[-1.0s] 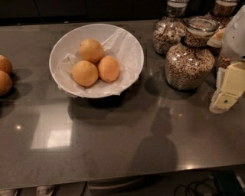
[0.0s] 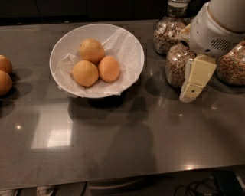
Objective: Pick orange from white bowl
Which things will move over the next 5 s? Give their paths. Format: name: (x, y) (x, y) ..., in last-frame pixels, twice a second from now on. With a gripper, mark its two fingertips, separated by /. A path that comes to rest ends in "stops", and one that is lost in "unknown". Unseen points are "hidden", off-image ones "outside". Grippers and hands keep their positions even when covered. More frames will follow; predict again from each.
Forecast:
robot gripper with cream fingers: (185, 100)/(177, 38) (178, 97)/(170, 36) (173, 96)/(166, 35) (154, 91)/(149, 33) (141, 87)/(137, 31) (133, 82)/(129, 29) (127, 80)/(124, 28) (115, 78)/(115, 30) (109, 75)/(109, 38) (108, 79)/(108, 45) (106, 83)/(107, 52)

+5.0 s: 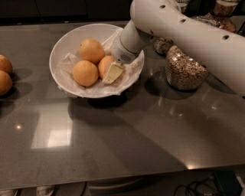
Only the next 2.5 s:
orange: (109, 69) (109, 69) (109, 69) (109, 68) (110, 65) (111, 63)
robot gripper with cream fingers: (106, 83)/(107, 52) (105, 82)/(106, 52) (105, 82)/(106, 53) (106, 81)/(107, 53) (107, 79)/(108, 52) (108, 77)/(109, 51)

